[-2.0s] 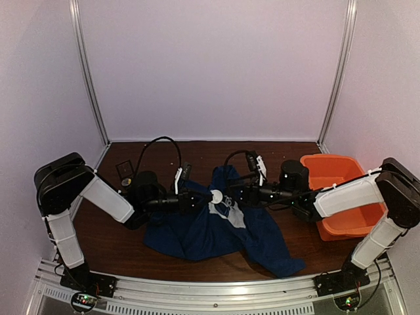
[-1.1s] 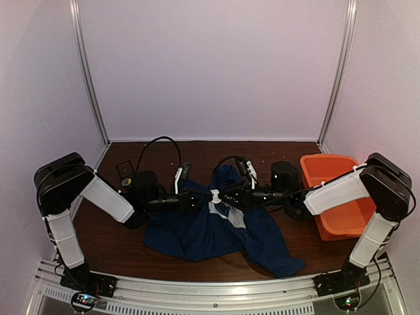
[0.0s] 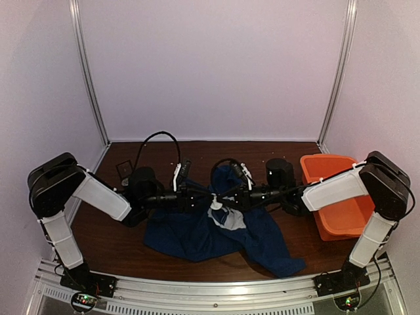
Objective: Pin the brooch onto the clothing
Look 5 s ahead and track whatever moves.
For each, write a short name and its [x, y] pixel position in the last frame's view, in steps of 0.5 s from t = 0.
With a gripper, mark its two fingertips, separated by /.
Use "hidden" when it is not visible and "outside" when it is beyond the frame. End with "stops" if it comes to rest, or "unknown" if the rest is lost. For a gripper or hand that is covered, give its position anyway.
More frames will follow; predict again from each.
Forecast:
robot's left gripper: [210, 192]/[213, 198] [211, 194]/[213, 204] [208, 198]/[208, 207] [211, 199]/[210, 208] [213, 203]/[212, 210] [213, 205]/[213, 210] [213, 205]/[213, 208] [215, 205]/[215, 206] [215, 205]/[216, 206] [215, 204]/[216, 208] [205, 194]/[210, 204]

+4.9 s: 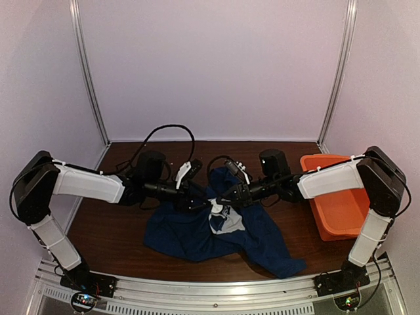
navy printed T-shirt: [222, 226] [221, 226] [221, 225] [220, 225] [221, 224] [223, 221] [223, 218] [222, 217] [222, 217] [222, 215] [221, 213]
round patterned brooch with white back: [217, 208] [219, 205] [215, 211] [216, 213] [219, 213] [226, 213] [229, 211] [227, 211] [226, 211] [223, 208] [217, 203]
robot's left gripper: [206, 194]/[210, 204] [175, 186]/[192, 193] [157, 188]/[179, 191] [162, 179]/[185, 182] [163, 181]/[185, 187] [160, 179]/[181, 187] [150, 177]/[171, 184] [147, 166]/[170, 172] [168, 178]/[191, 186] [164, 185]/[186, 195] [153, 182]/[175, 190]
robot's right gripper: [217, 202]/[217, 202] [218, 198]/[218, 198] [209, 202]/[217, 192] [228, 180]/[241, 175] [233, 190]/[243, 186] [246, 187]/[253, 185] [275, 181]/[283, 179] [259, 168]/[271, 165] [254, 192]/[264, 190] [256, 200]/[265, 198] [263, 199]/[273, 198]

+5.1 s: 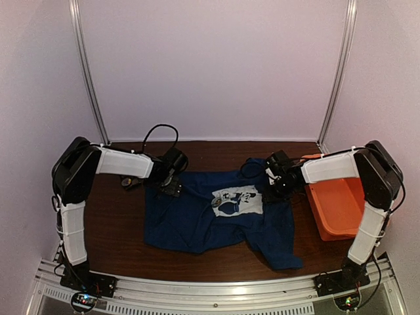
robot's left gripper: [151, 182]/[173, 189] [146, 175]/[169, 182] [192, 170]/[212, 183] [225, 181]/[240, 199] [187, 162]/[209, 171] [119, 174]/[140, 167] [117, 189]/[137, 181] [118, 187]/[136, 178] [119, 185]/[134, 177] [120, 184]/[133, 178] [122, 183]/[131, 178]
robot's right gripper: [264, 199]/[274, 197] [264, 194]/[274, 192] [250, 198]/[261, 196] [264, 190]/[275, 190] [266, 188]/[281, 188] [265, 186]/[281, 186] [264, 186]/[281, 185] [264, 186]/[281, 186] [264, 188]/[279, 188] stops

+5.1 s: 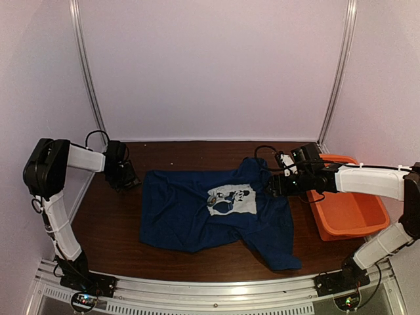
round gold-toned brooch with white back: hidden hidden hidden hidden [203, 180] [222, 193] [227, 201] [229, 206] [229, 207] [228, 207] [235, 198]
robot's left gripper: [122, 183]/[131, 179] [123, 182]/[131, 178] [121, 174]/[130, 169] [158, 169]/[166, 165] [206, 175]/[211, 173] [229, 188]/[230, 186] [234, 195]/[234, 193] [237, 200]/[237, 199] [238, 200]/[237, 200] [238, 202]/[237, 201] [235, 182]/[234, 179]
robot's right gripper: [263, 188]/[278, 188] [263, 189]/[277, 189] [259, 190]/[274, 189] [249, 186]/[261, 180] [251, 188]/[260, 170] [239, 201]/[240, 182] [234, 208]/[233, 191] [236, 206]/[234, 191] [234, 205]/[232, 196] [233, 203]/[233, 202] [238, 199]/[238, 199]

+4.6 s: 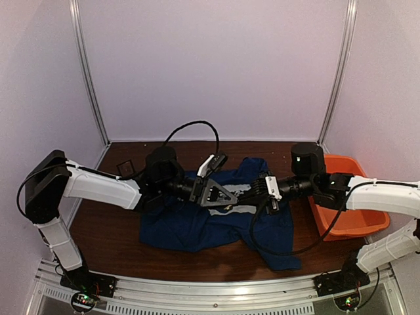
round gold-toned brooch with white back: [228, 207] [236, 197] [241, 195] [244, 199] [243, 205] [240, 203] [240, 201] [240, 200] [239, 190] [236, 181] [233, 174]
robot's left gripper: [238, 202]/[237, 201] [231, 174]/[231, 171] [200, 148]/[213, 152] [201, 157]/[211, 168] [233, 184]/[235, 195] [238, 194]/[238, 201] [238, 200]/[238, 202] [239, 202]/[239, 202] [236, 191]/[236, 191] [231, 183]/[231, 183] [228, 171]/[228, 171]
robot's right gripper: [233, 203]/[233, 202] [240, 197]/[240, 197] [242, 199]/[242, 199] [248, 203]/[248, 203] [247, 209]/[247, 209] [243, 207]/[243, 207] [243, 206]/[243, 206] [243, 209]/[245, 201] [251, 200]/[258, 181] [257, 182]/[273, 171] [262, 175]/[278, 166]

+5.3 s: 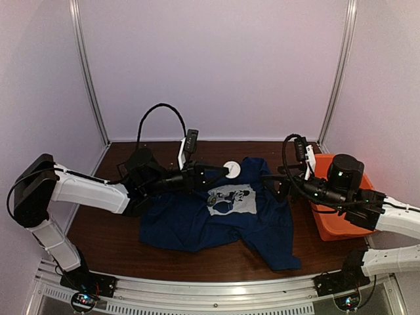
round gold-toned brooch with white back: [232, 169] [231, 165] [232, 168] [230, 168] [230, 167] [229, 168] [229, 169] [228, 171] [237, 173] [245, 189] [248, 197]
robot's left gripper: [227, 169]/[227, 170] [226, 165]/[227, 165] [229, 168]/[229, 168] [227, 169]/[227, 169] [226, 167]/[226, 167] [226, 169]/[226, 169] [226, 170]/[227, 170] [226, 170]/[227, 170] [221, 164]/[230, 174] [236, 168]/[243, 189] [240, 195]/[240, 207]
robot's right gripper: [261, 179]/[277, 169] [256, 178]/[271, 170] [253, 177]/[266, 169] [250, 177]/[258, 169] [241, 177]/[245, 172] [237, 169]/[239, 167] [235, 169]/[235, 167] [234, 169]/[234, 169] [243, 166]/[243, 166] [248, 191]/[248, 191] [252, 195]/[252, 195]

